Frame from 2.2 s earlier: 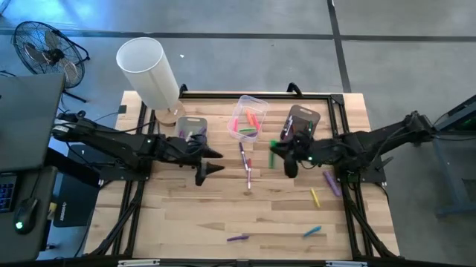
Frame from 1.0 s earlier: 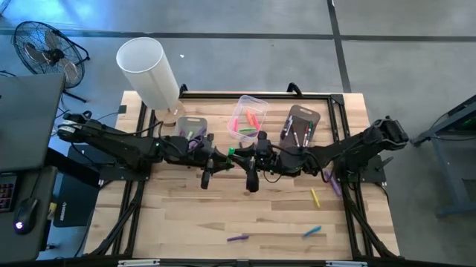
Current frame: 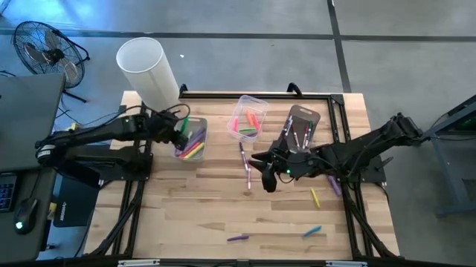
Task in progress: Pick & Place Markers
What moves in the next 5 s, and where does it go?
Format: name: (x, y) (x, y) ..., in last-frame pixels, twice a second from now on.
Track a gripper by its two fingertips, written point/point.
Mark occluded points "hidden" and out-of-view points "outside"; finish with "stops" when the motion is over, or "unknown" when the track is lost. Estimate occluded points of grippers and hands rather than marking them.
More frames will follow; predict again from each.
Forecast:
green marker: (183, 130) (193, 137) (202, 144) stops
robot's left gripper: (183, 134)/(185, 136) (185, 138)/(189, 141) (198, 139)/(200, 143) (200, 144)/(201, 147) (199, 142)/(201, 145) (199, 142)/(201, 144) (201, 144)/(202, 147) (196, 154)/(196, 157) (191, 163)/(190, 167) (187, 161)/(186, 165) (186, 161)/(186, 165)
robot's right gripper: (249, 162)/(252, 157) (260, 174)/(261, 172) (274, 212)/(274, 212) (307, 232)/(307, 232) (311, 232)/(310, 226) (313, 237)/(311, 230) (311, 236)/(311, 234) (272, 205)/(273, 204) (238, 136)/(239, 136) (244, 121)/(248, 119) (247, 129)/(250, 127)

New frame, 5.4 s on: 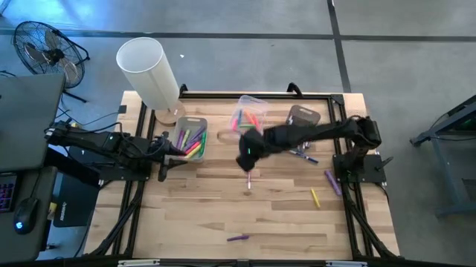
robot's left gripper: (187, 156)/(187, 162) (198, 158)/(199, 168) (227, 203)/(226, 214) (243, 226)/(243, 237) (239, 228)/(240, 238) (232, 221)/(232, 229) (231, 221)/(232, 228) (233, 219)/(233, 221) (250, 208)/(250, 209) (261, 158)/(261, 159) (254, 119)/(255, 121)
robot's right gripper: (249, 155)/(252, 153) (262, 196)/(263, 195) (287, 206)/(287, 206) (298, 206)/(298, 206) (301, 209)/(301, 209) (301, 210)/(301, 210) (301, 210)/(301, 210) (301, 210)/(301, 210) (298, 205)/(298, 205) (295, 200)/(295, 200) (289, 186)/(289, 186)

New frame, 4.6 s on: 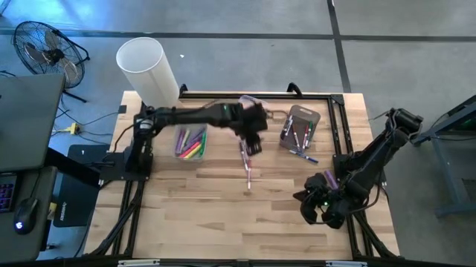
robot's left gripper: (259, 142)/(260, 144) (252, 116)/(253, 119) (254, 121)/(256, 126) (250, 173)/(251, 174) (233, 212)/(233, 212) (210, 204)/(210, 204) (202, 194)/(202, 194) (202, 195)/(202, 195) (203, 195)/(203, 195) (203, 195)/(203, 195) (207, 194)/(207, 195)
robot's right gripper: (293, 197)/(293, 197) (288, 184)/(288, 184) (286, 185)/(286, 185) (286, 201)/(286, 201) (287, 203)/(287, 203) (300, 196)/(300, 196) (325, 181)/(325, 181) (333, 181)/(335, 178) (328, 182)/(332, 177) (329, 190)/(333, 186) (324, 189)/(326, 187)

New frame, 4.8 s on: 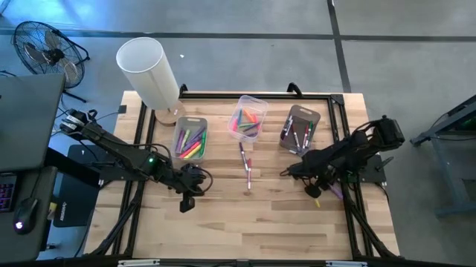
thick purple marker: (332, 189) (318, 166) (264, 172) (227, 174) (221, 170) (218, 168) (193, 140) stops
robot's left gripper: (204, 194)/(204, 194) (214, 193)/(214, 196) (226, 170)/(227, 181) (227, 171)/(228, 181) (227, 172)/(228, 178) (224, 166)/(225, 171) (184, 137)/(186, 138) (184, 139)/(188, 142) (203, 151)/(205, 155) (207, 164)/(208, 169) (205, 168)/(205, 173)
robot's right gripper: (327, 189)/(329, 187) (310, 188)/(312, 186) (252, 179)/(253, 176) (221, 177)/(221, 173) (219, 172)/(220, 169) (220, 172)/(222, 166) (228, 171)/(232, 162) (229, 172)/(233, 164) (271, 179)/(278, 174) (306, 193)/(314, 189) (309, 199)/(317, 197)

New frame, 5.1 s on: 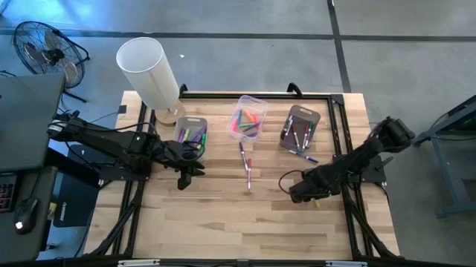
yellow highlighter: (315, 197) (310, 197) hidden hidden hidden hidden (242, 124) stops
white pen with red cap: (249, 174) (249, 174) (249, 174) (249, 174) (249, 174) (249, 174) (249, 174) (249, 174) (249, 174) (250, 174) (260, 189)
robot's left gripper: (205, 168)/(205, 174) (206, 162)/(207, 167) (206, 162)/(207, 167) (207, 161)/(208, 166) (201, 155)/(202, 160) (201, 161)/(202, 166) (212, 164)/(216, 172) (236, 164)/(243, 169) (246, 176)/(254, 180) (248, 181)/(253, 183) (257, 192)/(258, 192)
robot's right gripper: (308, 201)/(316, 199) (307, 195)/(308, 195) (272, 161)/(273, 161) (246, 111)/(247, 111) (246, 122)/(248, 121) (249, 121)/(253, 118) (272, 151)/(276, 148) (295, 177)/(298, 174) (300, 179)/(302, 175) stops

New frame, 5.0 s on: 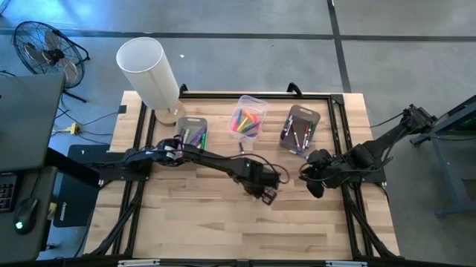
white pen with red cap: (260, 189) (294, 209) (308, 221) (317, 233) (324, 243) (328, 251) (329, 252) (327, 249) (324, 244) (320, 238) (317, 232)
white pen with purple cap: (243, 156) hidden (243, 156) (243, 156) (243, 157) (244, 158) (243, 162) hidden (292, 153) (296, 152) (298, 151)
robot's left gripper: (257, 192)/(258, 192) (272, 172)/(272, 172) (260, 162)/(261, 162) (242, 161)/(250, 164) (243, 164)/(251, 167) (245, 169)/(246, 170) (241, 175)/(242, 175) (234, 167)/(235, 168) (272, 162)/(273, 163) (287, 162)/(288, 163) (288, 162)/(288, 163)
robot's right gripper: (299, 178)/(301, 173) (300, 180)/(302, 176) (303, 179)/(305, 175) (303, 179)/(305, 175) (304, 179)/(305, 174) (303, 177)/(304, 173) (301, 177)/(303, 173) (300, 176)/(302, 171) (291, 169)/(292, 163) (297, 161)/(296, 155) (295, 153)/(295, 147)

